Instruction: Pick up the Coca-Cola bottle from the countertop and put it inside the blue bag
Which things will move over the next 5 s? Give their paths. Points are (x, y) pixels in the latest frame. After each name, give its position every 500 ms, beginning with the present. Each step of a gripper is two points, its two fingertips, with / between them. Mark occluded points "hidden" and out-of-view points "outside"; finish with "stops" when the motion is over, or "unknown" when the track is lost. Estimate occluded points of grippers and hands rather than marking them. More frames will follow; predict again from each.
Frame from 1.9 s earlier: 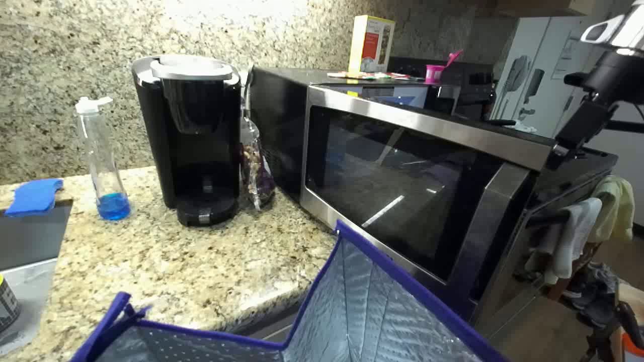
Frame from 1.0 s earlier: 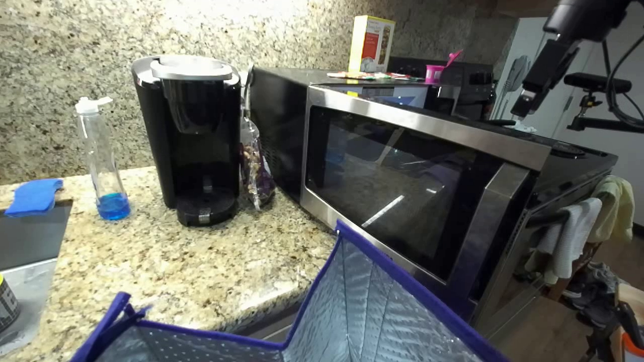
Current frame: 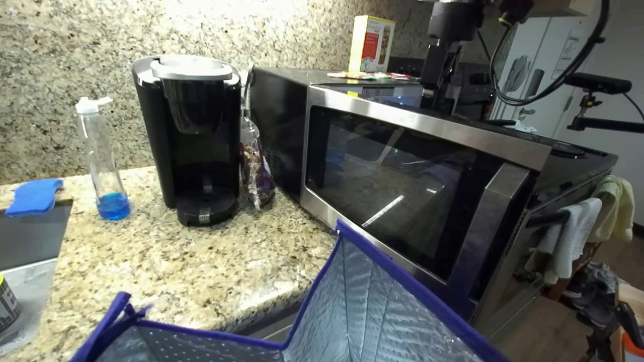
Coca-Cola bottle: hidden hidden hidden hidden hidden hidden (475, 70) (518, 23) (482, 16) (430, 17) (377, 19)
gripper: (438, 102)/(426, 111) (416, 115)/(406, 124) (405, 124)/(398, 131) (401, 133)/(398, 136) (402, 133)/(400, 135) (430, 94)/(429, 95) (504, 12)/(508, 13) outside outside outside outside

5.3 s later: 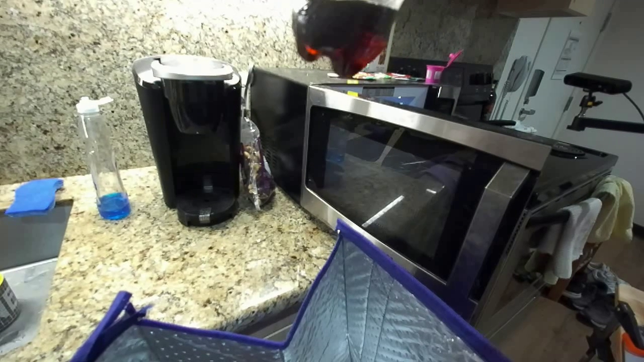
Coca-Cola bottle: (349, 20) (310, 88) (461, 206) (409, 276) (366, 318) (333, 337) (302, 350) hidden hidden hidden hidden
gripper: outside outside outside (400, 121)/(465, 115) (346, 215)/(382, 228) (347, 276)/(378, 295) (305, 324)/(331, 349) (291, 352)/outside (306, 310)/(337, 352) (276, 253)/(316, 310) (277, 117)/(326, 163)

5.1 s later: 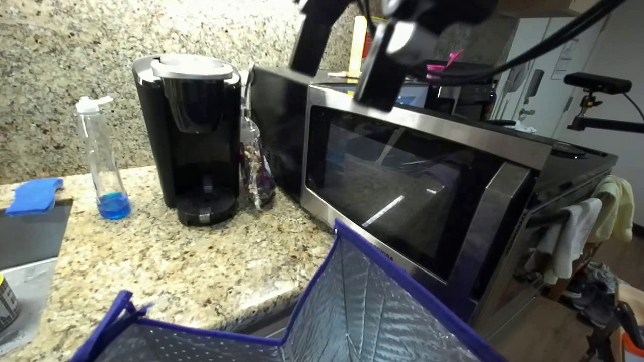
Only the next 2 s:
gripper: (306, 73)/(368, 104) outside outside outside (572, 30)/(582, 12)

